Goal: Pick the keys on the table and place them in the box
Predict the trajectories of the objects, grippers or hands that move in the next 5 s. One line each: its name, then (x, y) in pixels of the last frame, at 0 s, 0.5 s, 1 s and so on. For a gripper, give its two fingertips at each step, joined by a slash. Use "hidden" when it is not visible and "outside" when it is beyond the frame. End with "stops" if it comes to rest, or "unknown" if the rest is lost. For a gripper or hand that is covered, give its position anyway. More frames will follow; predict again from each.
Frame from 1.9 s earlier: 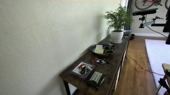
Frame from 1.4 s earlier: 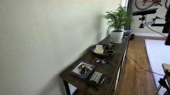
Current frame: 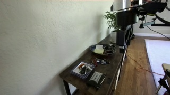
gripper: (128, 45)/(122, 53) (127, 46)/(122, 53) (116, 47)/(109, 53) (109, 49)/(102, 54) (107, 49)/(100, 55) (107, 51)/(100, 56) (104, 53)/(97, 58) (102, 53)/(95, 58) (100, 55)/(93, 59) (99, 56)/(91, 60) (99, 58)/(91, 61)

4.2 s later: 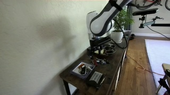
key bunch with red tag: (95, 61) (95, 61) (95, 61) (95, 61) (96, 61) (95, 61) (93, 59) (90, 58) (88, 57) (86, 58) (84, 61)
gripper: (99, 55)/(92, 59) (99, 56)/(91, 60) (99, 59)/(91, 62) (96, 60)/(92, 62) (95, 61)/(93, 61) (95, 60)/(93, 61) (94, 57)/(92, 58) (92, 55)/(90, 56) (89, 54)/(87, 55) (86, 55)/(84, 56) (85, 57)/(83, 58)

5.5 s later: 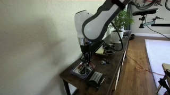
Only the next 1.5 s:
gripper: (89, 64)/(88, 66) (90, 63)/(87, 67) (90, 58)/(84, 64) (92, 53)/(86, 59)

